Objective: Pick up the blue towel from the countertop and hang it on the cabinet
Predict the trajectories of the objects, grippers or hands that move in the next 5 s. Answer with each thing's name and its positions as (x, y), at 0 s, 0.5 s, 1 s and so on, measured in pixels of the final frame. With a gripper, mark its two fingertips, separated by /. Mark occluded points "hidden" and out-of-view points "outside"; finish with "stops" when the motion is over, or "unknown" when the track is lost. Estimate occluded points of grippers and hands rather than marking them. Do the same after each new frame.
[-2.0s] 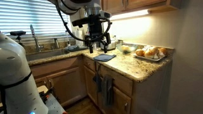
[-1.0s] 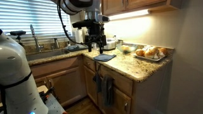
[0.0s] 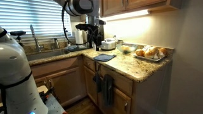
gripper: (98, 51)/(91, 48) (95, 54)/(92, 50) (97, 55)/(96, 50) (98, 56)/(97, 52) (103, 59)/(101, 55) (108, 57)/(104, 54) (109, 57)/(105, 54) (110, 58)/(106, 56) (110, 59)/(106, 57) (109, 58)/(107, 57) (108, 57)/(107, 57)

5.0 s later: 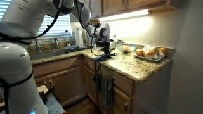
blue towel: (104, 57) (97, 55) (93, 56) (90, 57) (87, 59) (83, 62) (81, 66) (81, 69) (80, 70) (81, 72) (82, 73)
gripper: (108, 57)/(107, 57) (100, 54)/(100, 54) (95, 54)/(94, 54) (94, 54)/(94, 54) (90, 55)/(89, 55) (85, 57)/(84, 57) (84, 62)/(84, 61) (84, 65)/(84, 65) (84, 66)/(83, 65) (83, 68)/(83, 68) (84, 72)/(83, 72)

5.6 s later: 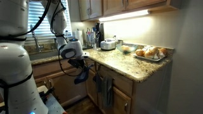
blue towel: (83, 75) (85, 75) (87, 79) (87, 79) (87, 80) (88, 82) (89, 82) (91, 82) (92, 82) (93, 81) (94, 81)
gripper: (85, 71)/(85, 70) (88, 70)/(87, 70) (90, 74)/(89, 74) (90, 75)/(90, 74) (90, 75)/(90, 74) (91, 78)/(90, 77) (92, 79)/(91, 78) (94, 78)/(94, 77) (95, 78)/(95, 77) (97, 76)/(97, 75) (98, 77)/(98, 76)

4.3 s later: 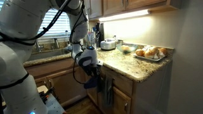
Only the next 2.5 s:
blue towel: (92, 81) (94, 81) (93, 81) (91, 81) (95, 85) (98, 83)
gripper: (96, 77)/(95, 76) (98, 76)/(98, 75) (98, 77)/(97, 76) (95, 77)/(95, 77) (95, 78)/(93, 76) (95, 78)/(92, 74)

